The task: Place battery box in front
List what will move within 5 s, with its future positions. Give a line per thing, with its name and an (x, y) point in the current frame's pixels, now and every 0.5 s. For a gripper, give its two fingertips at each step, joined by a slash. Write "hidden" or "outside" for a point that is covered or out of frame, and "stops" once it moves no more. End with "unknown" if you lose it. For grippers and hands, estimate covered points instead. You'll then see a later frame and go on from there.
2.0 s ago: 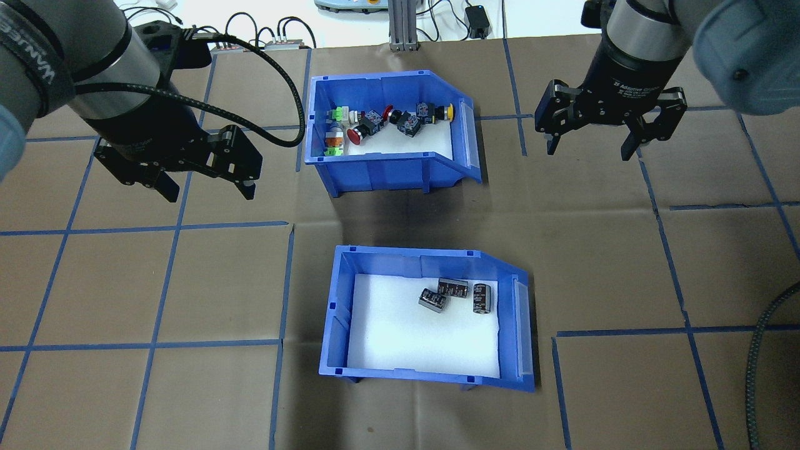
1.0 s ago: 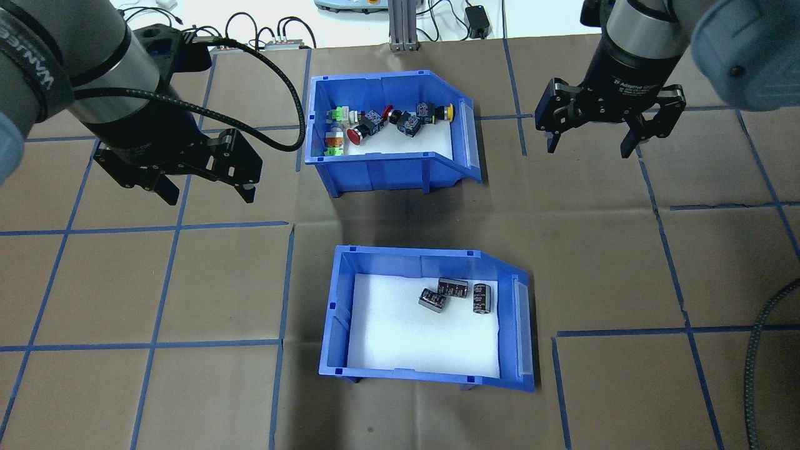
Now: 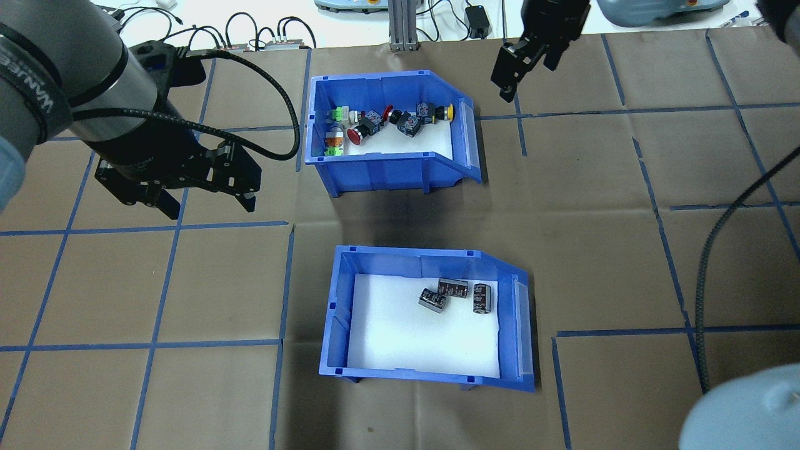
blue bin with coloured push buttons: (392, 131) (392, 131) (392, 131) (392, 131) (392, 131) (392, 131) (393, 127) (395, 110) (440, 68) (543, 49) (643, 68)
blue bin with black batteries: (428, 316) (428, 316) (428, 316) (428, 316) (428, 316) (428, 316) (428, 316) (428, 316) (425, 306) (408, 249) (361, 179)
left gripper: (175, 216)/(251, 209) (215, 326)/(274, 274) (286, 385)/(320, 317) (344, 412)/(362, 342) (376, 424)/(386, 355) (400, 416)/(405, 350) (407, 410)/(411, 353) (406, 388)/(409, 363) (408, 371)/(410, 355) (393, 313)/(391, 297) (349, 236)/(345, 221)
right gripper: (508, 100)/(551, 67) (422, 94)/(436, 60) (372, 138)/(377, 94) (363, 169)/(364, 117) (372, 183)/(373, 129) (377, 189)/(378, 137) (374, 172)/(376, 144) (376, 153)/(377, 132) (426, 108)/(427, 87) (537, 78)/(539, 57) (646, 93)/(649, 71)

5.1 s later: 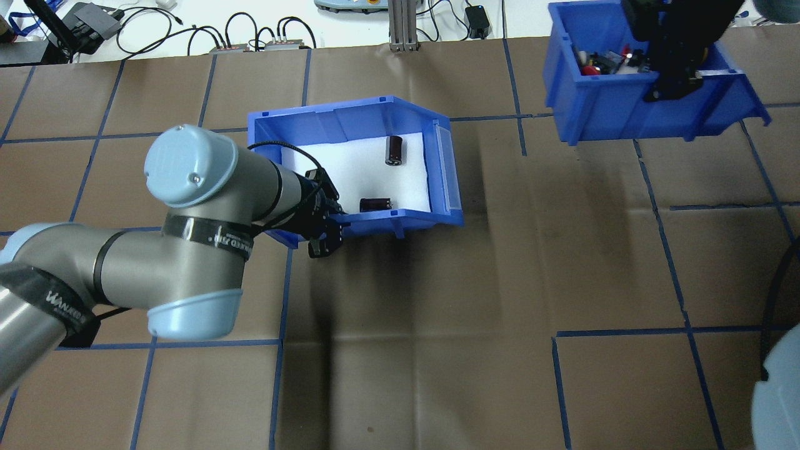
blue bin with coloured push buttons: (652, 71) (701, 134) (699, 178) (692, 205) (672, 245) (642, 264) (595, 261) (520, 269) (478, 277) (470, 286) (471, 289)
blue bin with black batteries: (355, 171) (374, 126) (401, 122) (411, 138) stops
left gripper: (344, 228)/(340, 212) (360, 172)/(357, 158) (388, 163)/(385, 148) (401, 171)/(399, 150) (365, 165)/(372, 120) (277, 156)/(321, 112) (202, 157)/(272, 146) (166, 182)/(240, 189) (155, 205)/(231, 215) stops
right gripper: (658, 96)/(660, 74) (724, 167)/(724, 145) (715, 220)/(715, 199) (706, 251)/(706, 230) (683, 306)/(683, 286) (660, 337)/(660, 314) (610, 332)/(610, 310) (526, 346)/(526, 323) (480, 355)/(478, 333) (466, 362)/(465, 338) (463, 361)/(461, 313)

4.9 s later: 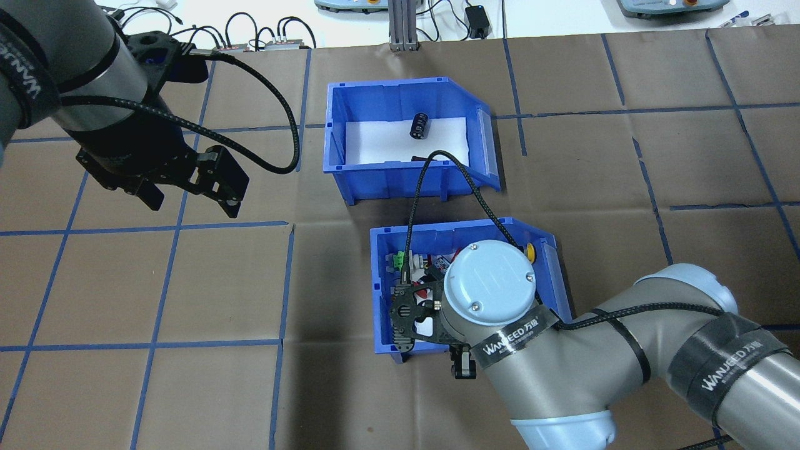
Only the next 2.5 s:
right gripper: (464, 366)/(462, 324) (467, 327)/(465, 261) (519, 222)/(519, 158) (540, 142)/(605, 123) (540, 132)/(611, 130) (549, 139)/(621, 140)

